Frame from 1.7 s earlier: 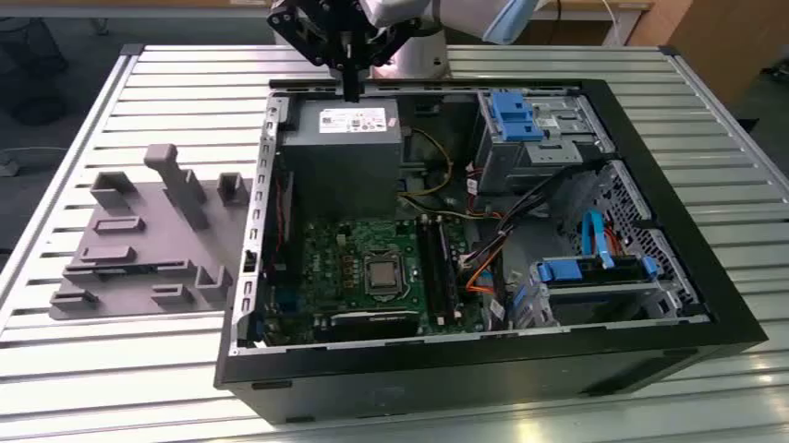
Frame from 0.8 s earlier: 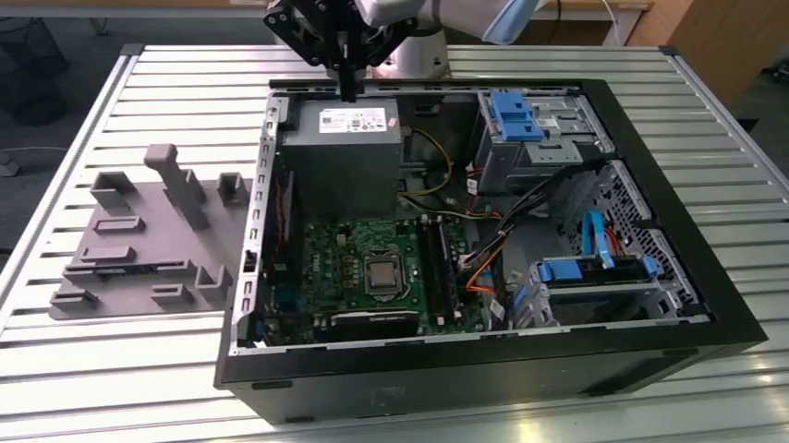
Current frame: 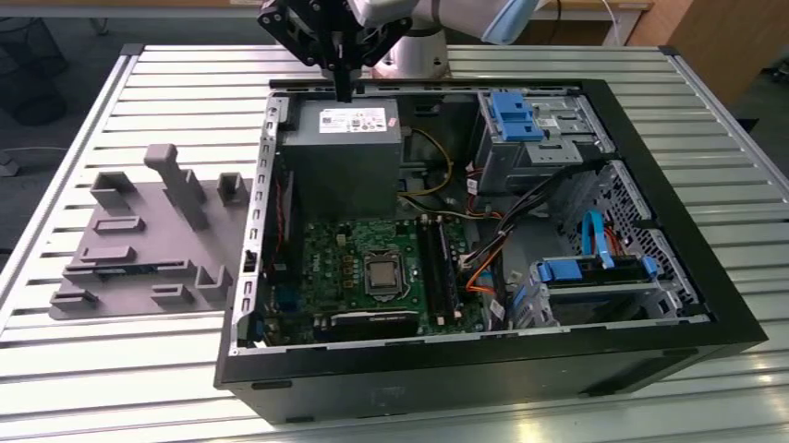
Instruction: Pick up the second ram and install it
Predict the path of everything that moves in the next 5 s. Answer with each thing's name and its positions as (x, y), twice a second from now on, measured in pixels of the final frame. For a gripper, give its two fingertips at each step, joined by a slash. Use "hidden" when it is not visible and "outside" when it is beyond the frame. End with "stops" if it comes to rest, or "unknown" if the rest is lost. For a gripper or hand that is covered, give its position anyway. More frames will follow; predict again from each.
gripper: (344, 110)/(344, 110) (343, 110)/(343, 110) (340, 110)/(340, 110) (338, 110)/(338, 110) (336, 110)/(336, 110) (335, 110)/(334, 110) (332, 110)/(332, 110) (330, 110)/(329, 110) (325, 110)/(325, 110) (320, 111)/(320, 111) (315, 111)/(315, 111)

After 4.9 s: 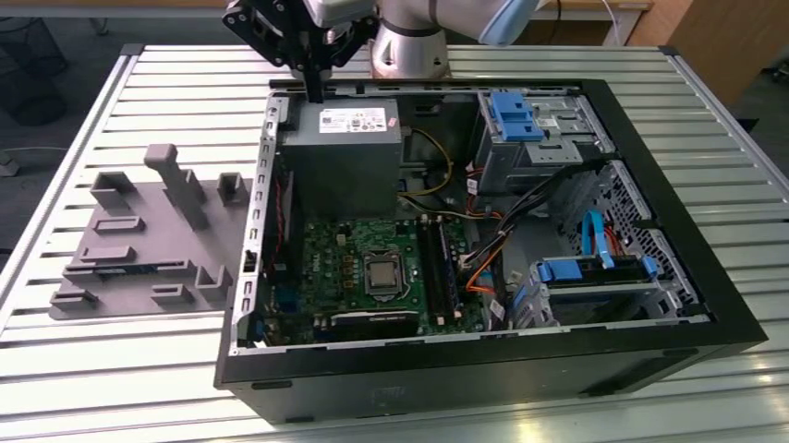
gripper: (316, 111)/(316, 111) (312, 111)/(311, 111) (307, 111)/(306, 111) (302, 111)/(301, 111) (296, 112)/(296, 112) (291, 112)/(291, 112) (286, 113)/(285, 113) (281, 117)/(281, 117) (276, 121)/(275, 121) (268, 122)/(267, 122) (259, 123)/(258, 123)

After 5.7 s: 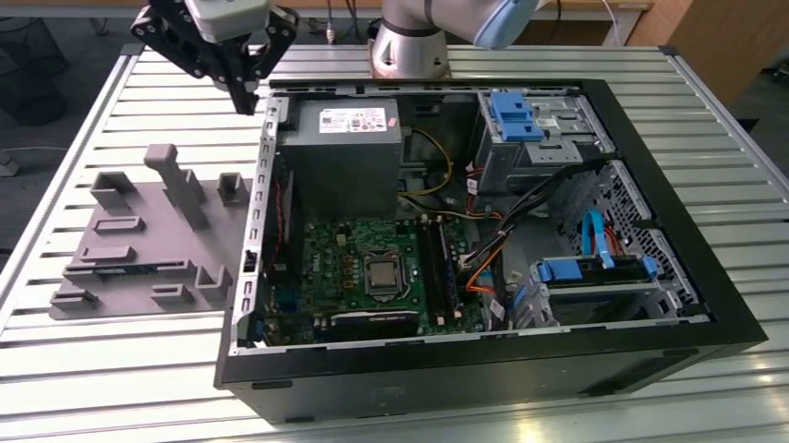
gripper: (248, 124)/(247, 124) (240, 125)/(240, 125) (235, 125)/(234, 125) (231, 126)/(230, 126) (225, 126)/(225, 126) (217, 127)/(216, 127) (205, 128)/(204, 128) (194, 128)/(193, 128) (182, 129)/(182, 129) (170, 131)/(170, 131) (157, 133)/(157, 133)

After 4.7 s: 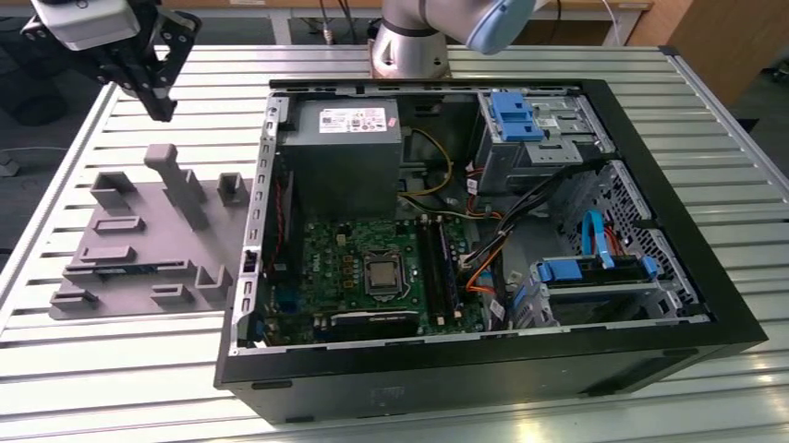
gripper: (165, 131)/(165, 131) (152, 133)/(152, 133) (142, 135)/(142, 135) (135, 139)/(135, 139) (125, 145)/(125, 145) (110, 149)/(109, 149) (94, 153)/(94, 153) (78, 156)/(77, 156) (59, 158)/(59, 158) (43, 159)/(42, 159) (32, 160)/(31, 160)

